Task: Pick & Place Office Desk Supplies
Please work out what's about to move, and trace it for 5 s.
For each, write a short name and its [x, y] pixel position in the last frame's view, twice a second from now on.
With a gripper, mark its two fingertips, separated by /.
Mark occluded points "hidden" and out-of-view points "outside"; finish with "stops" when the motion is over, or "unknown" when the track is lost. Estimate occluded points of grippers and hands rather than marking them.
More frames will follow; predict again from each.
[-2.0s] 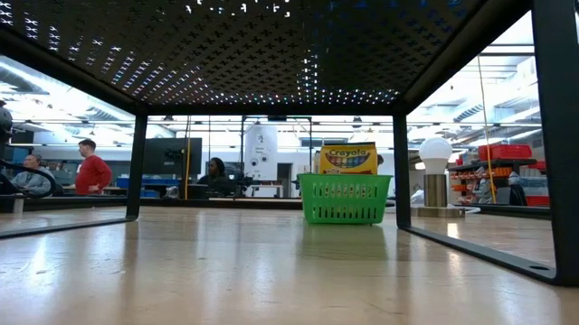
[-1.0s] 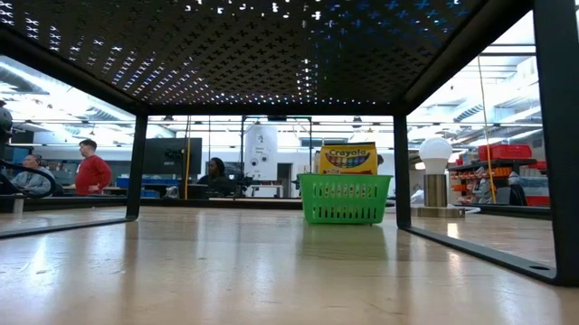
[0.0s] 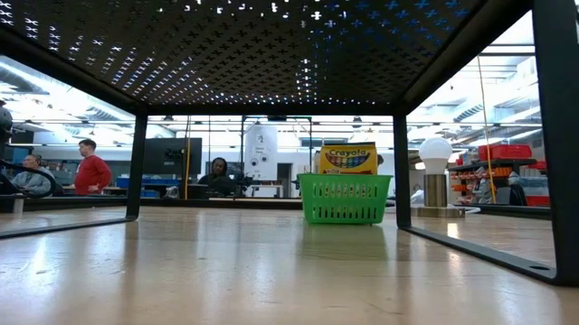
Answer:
blue plastic basket: [380, 22] [373, 20] [346, 13] [308, 11] [282, 13] [262, 17] [256, 18] [245, 21] stops

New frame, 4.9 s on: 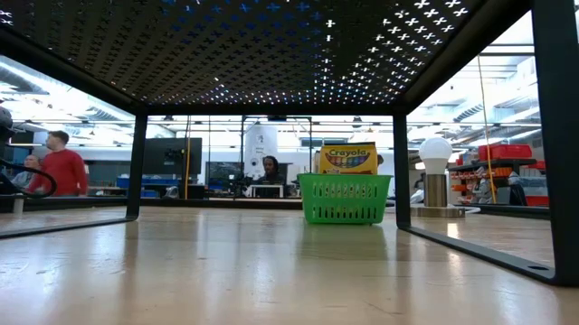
black perforated metal stand: [282, 87] [282, 87] [282, 87] [282, 87] [261, 87] [212, 87] [175, 87] [166, 87] stops
blue plastic basket: [242, 22] [242, 22] [242, 22] [242, 22] [209, 22] [152, 22] [114, 22] [107, 22] stops
right gripper: outside outside [508, 111]/[498, 111] [448, 121]/[442, 121] [413, 116]/[408, 116] [365, 106]/[361, 105] [351, 112]/[348, 112] [362, 143]/[360, 142] [364, 169]/[357, 170] [354, 186]/[347, 184] [341, 199]/[337, 192]

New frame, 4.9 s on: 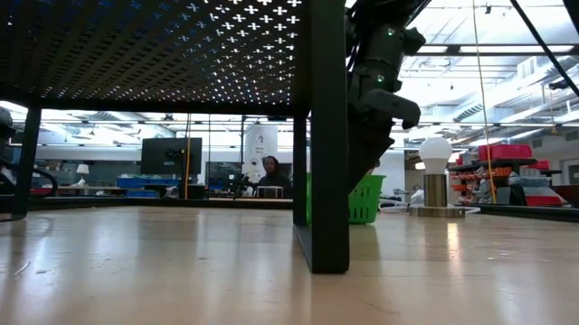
green plastic basket with crayon boxes: [341, 195] [338, 194] [350, 192] [358, 186] [386, 181] [415, 186] [422, 194] [420, 194] [426, 194] [434, 182] [437, 165]
right gripper: [341, 200]/[337, 192] [342, 198]/[339, 193] [360, 192]/[358, 188] [366, 178]/[364, 175] [402, 170]/[398, 168] [440, 171]/[423, 168] [442, 191]/[416, 184] [426, 213]/[412, 204] [426, 216]/[420, 210] [435, 193]/[429, 188] [435, 176]/[431, 172]

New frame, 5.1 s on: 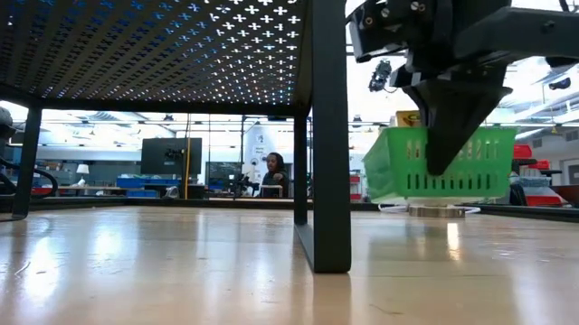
green plastic basket with crayon boxes: [438, 162] [407, 112] [376, 62] [342, 25] [311, 3] [305, 4] [298, 3] [290, 2] [286, 2] [284, 2] [275, 2]
right gripper: [435, 174]/[431, 170] [394, 111]/[391, 110] [353, 49]/[351, 50] outside outside outside outside outside outside outside outside

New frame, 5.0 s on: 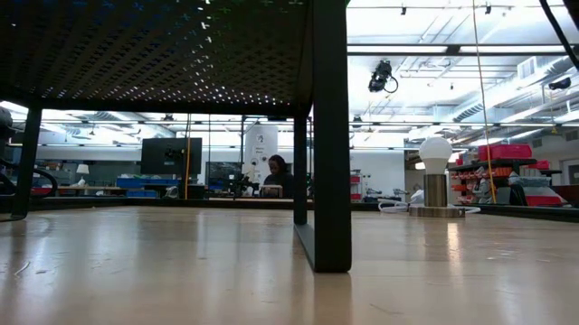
green plastic basket with crayon boxes: [275, 2] [267, 4] [259, 6] [253, 9] [251, 12] stops

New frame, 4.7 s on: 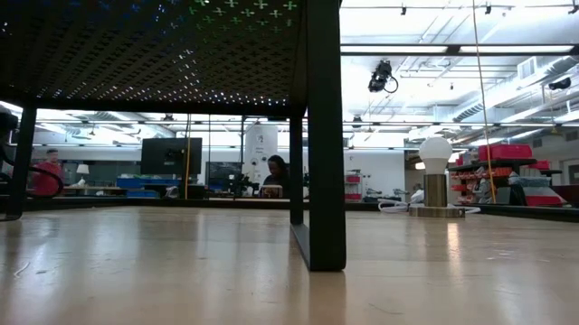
right gripper: outside outside outside [493, 50]/[494, 96] [482, 53]/[495, 101] [472, 57]/[496, 106] [471, 57]/[496, 105] [471, 58]/[496, 105] [469, 58]/[496, 106] [466, 58]/[496, 107] [461, 73]/[495, 115]

